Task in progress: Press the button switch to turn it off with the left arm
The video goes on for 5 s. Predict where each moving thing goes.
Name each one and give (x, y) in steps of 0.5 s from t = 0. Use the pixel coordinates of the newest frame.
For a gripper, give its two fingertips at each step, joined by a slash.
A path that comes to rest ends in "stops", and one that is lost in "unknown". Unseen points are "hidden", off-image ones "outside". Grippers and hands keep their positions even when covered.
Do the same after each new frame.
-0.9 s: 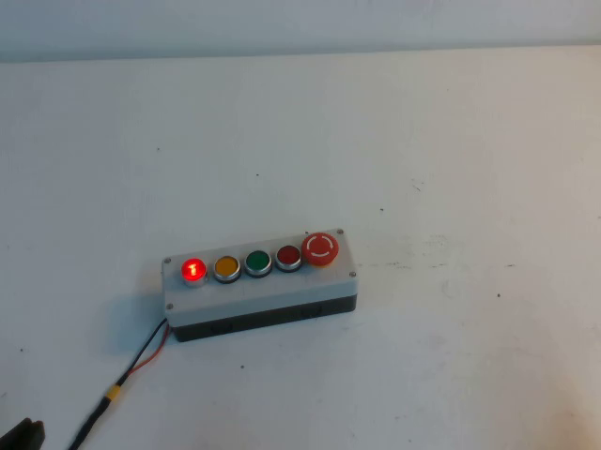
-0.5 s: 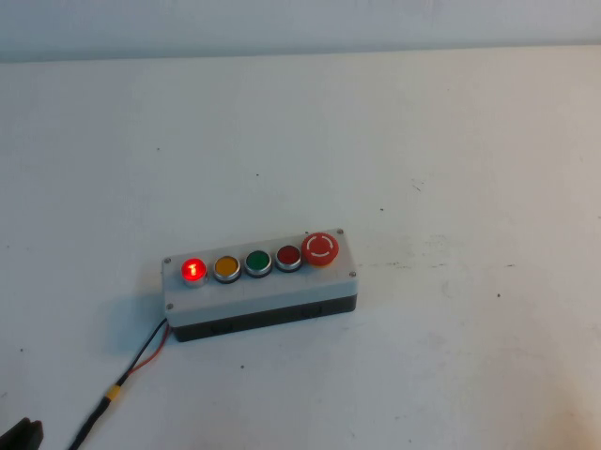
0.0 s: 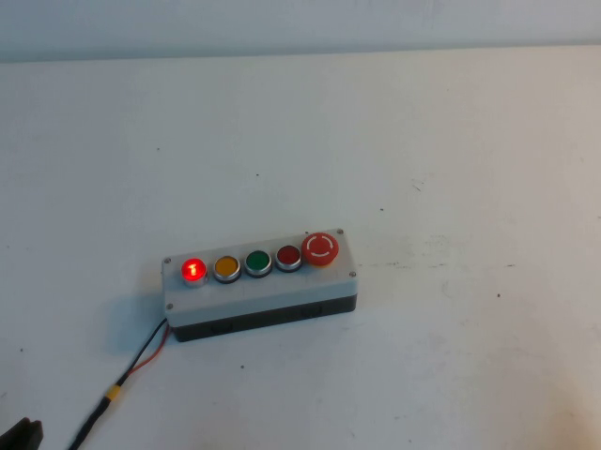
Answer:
robot's left gripper: (30, 437)/(30, 437) (30, 437)/(30, 437) (39, 418)/(39, 418) (36, 372)/(36, 372) (92, 309)/(92, 309) (176, 263)/(176, 263) (198, 256)/(198, 256) (198, 256)/(198, 256) (199, 258)/(199, 258) (150, 190)/(150, 190) (76, 284)/(76, 284)

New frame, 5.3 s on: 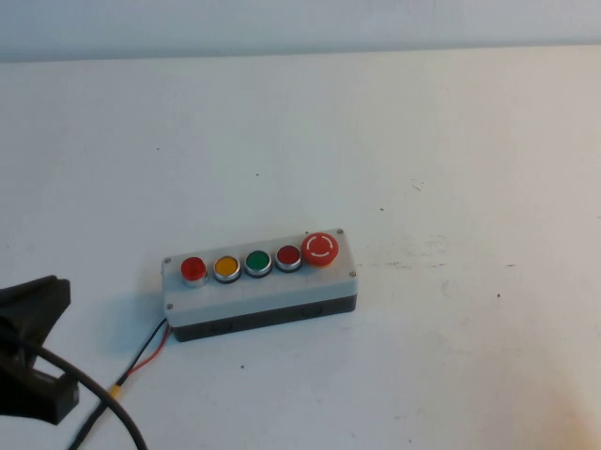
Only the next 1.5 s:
robot's left gripper: (58, 293)/(58, 293) (16, 274)/(16, 274) outside (26, 435)/(26, 435)

